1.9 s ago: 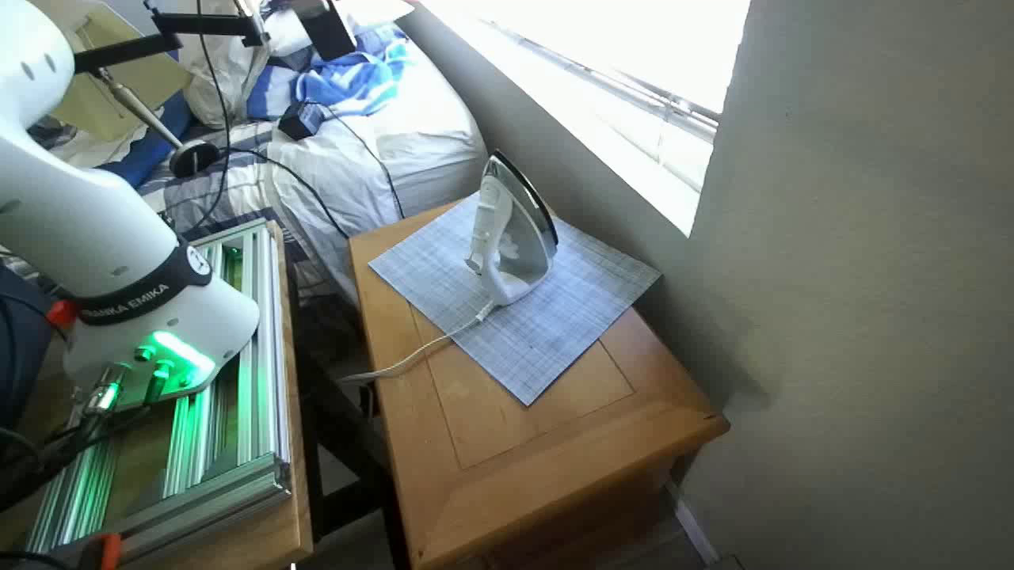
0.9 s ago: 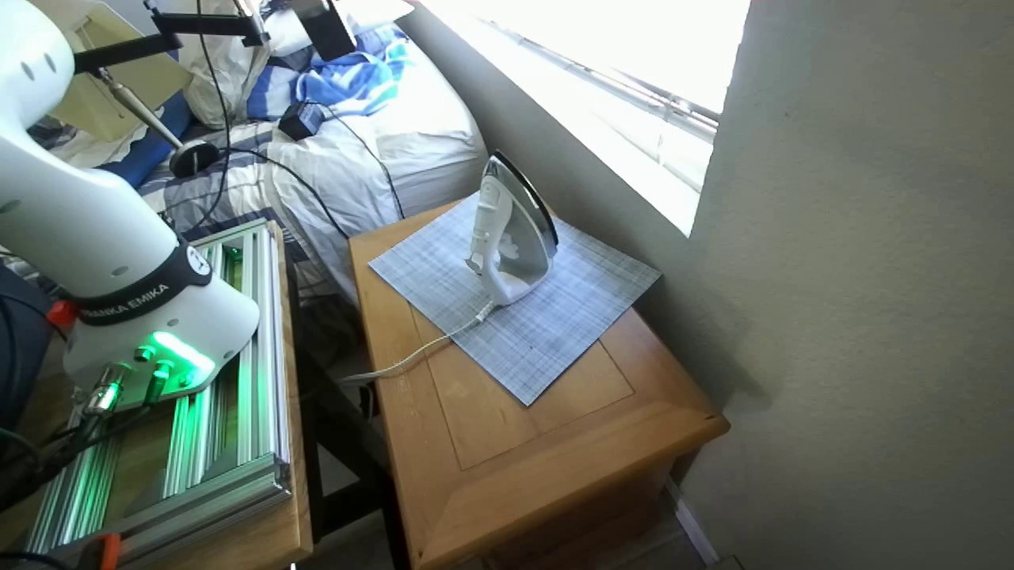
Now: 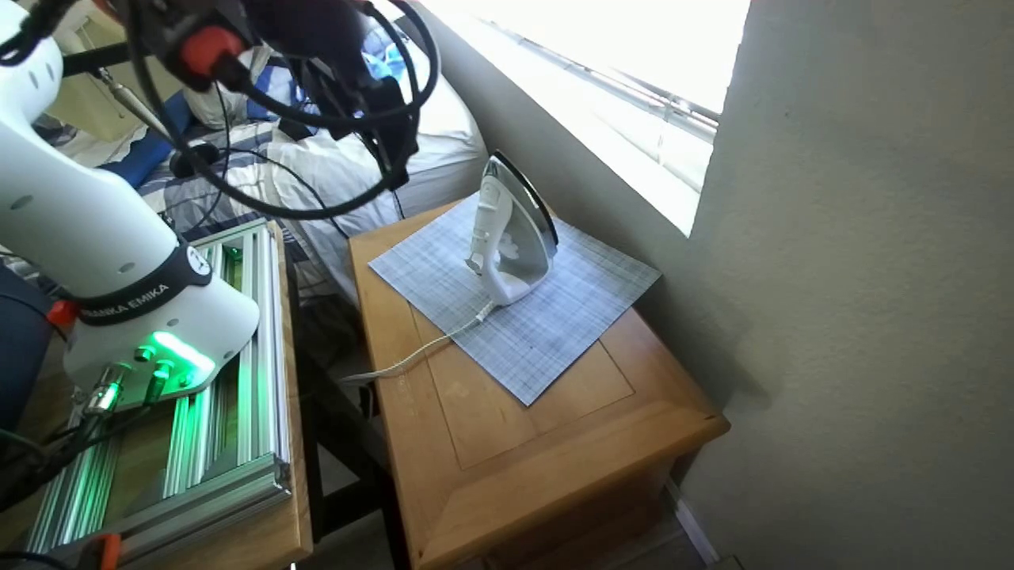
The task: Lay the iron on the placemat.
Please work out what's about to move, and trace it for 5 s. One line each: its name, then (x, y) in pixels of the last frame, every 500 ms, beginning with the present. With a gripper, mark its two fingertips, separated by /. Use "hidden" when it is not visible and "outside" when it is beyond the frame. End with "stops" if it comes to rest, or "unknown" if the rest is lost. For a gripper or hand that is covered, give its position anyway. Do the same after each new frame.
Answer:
gripper: (396, 186)/(347, 140) (477, 196)/(428, 161) (492, 229)/(450, 195) (493, 229)/(450, 195) (493, 223)/(446, 193) (480, 243)/(437, 210) (479, 254)/(435, 223) (484, 256)/(439, 227) (492, 256)/(447, 228) (511, 255)/(467, 228) (512, 268)/(468, 240)

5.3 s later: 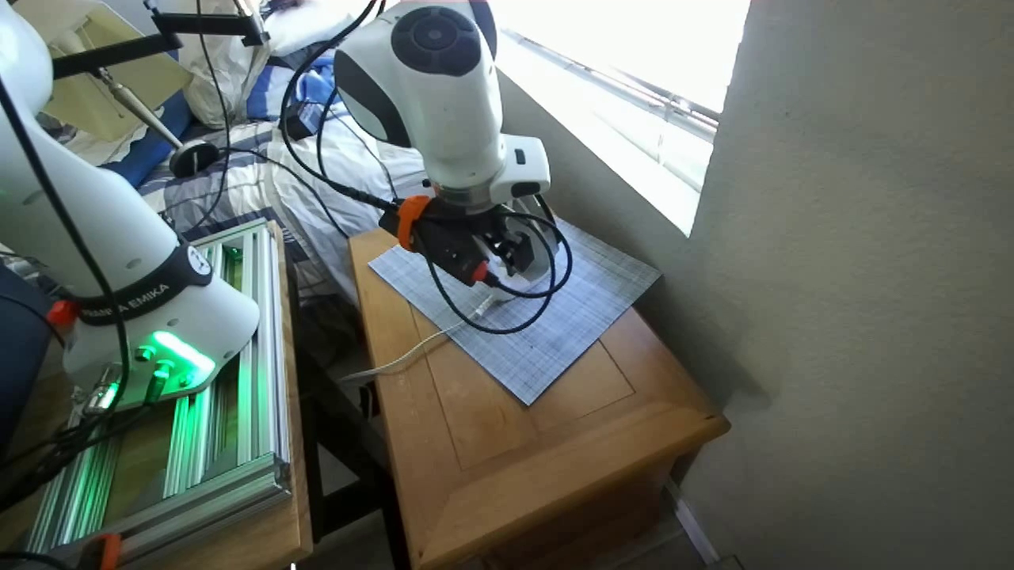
white clothes iron: (515, 233) (517, 232) (519, 231) (520, 231) (523, 230) (525, 226) (527, 226) (524, 226) (519, 230) (514, 236) (510, 266)
gripper: (510, 272)/(467, 244) (514, 268)/(472, 243) (513, 268)/(477, 246) (508, 263)/(490, 253) (511, 259)/(495, 250) (511, 246)/(499, 240) (510, 236)/(506, 234) (509, 235)/(504, 234) (501, 223)/(496, 222) (498, 236)/(493, 235) (493, 262)/(488, 262)

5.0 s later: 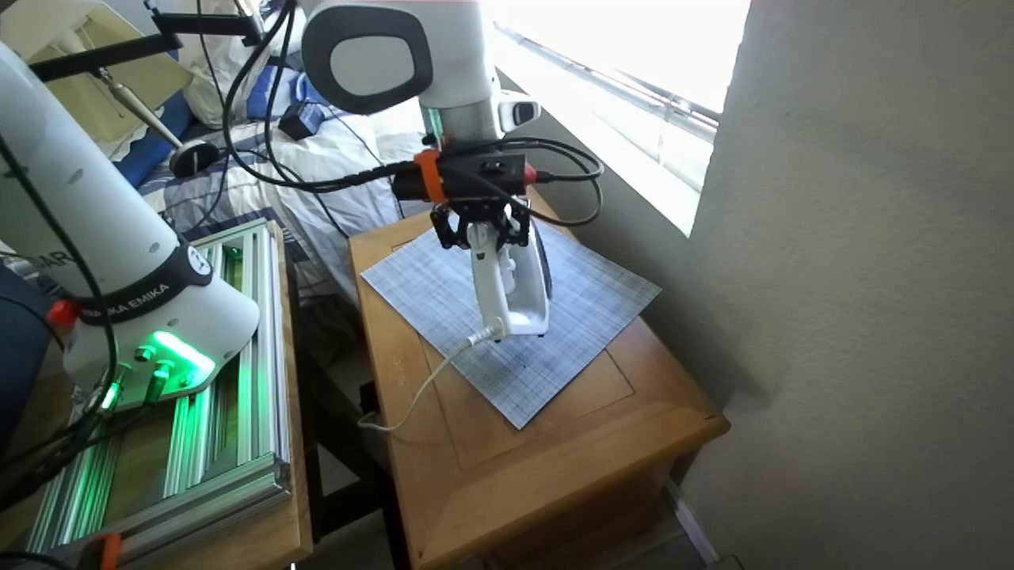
white clothes iron: (510, 266) (518, 272) (512, 268) (498, 274) (484, 281) (484, 291) (486, 299) stops
gripper: (493, 262)/(488, 262) (503, 252)/(497, 252) (496, 247)/(490, 248) (485, 246)/(480, 247) (470, 265)/(466, 265) (486, 266)/(472, 266) (512, 262)/(469, 261) (529, 241)/(472, 239) (535, 182)/(476, 175) (513, 134)/(456, 120) (487, 113)/(433, 96)

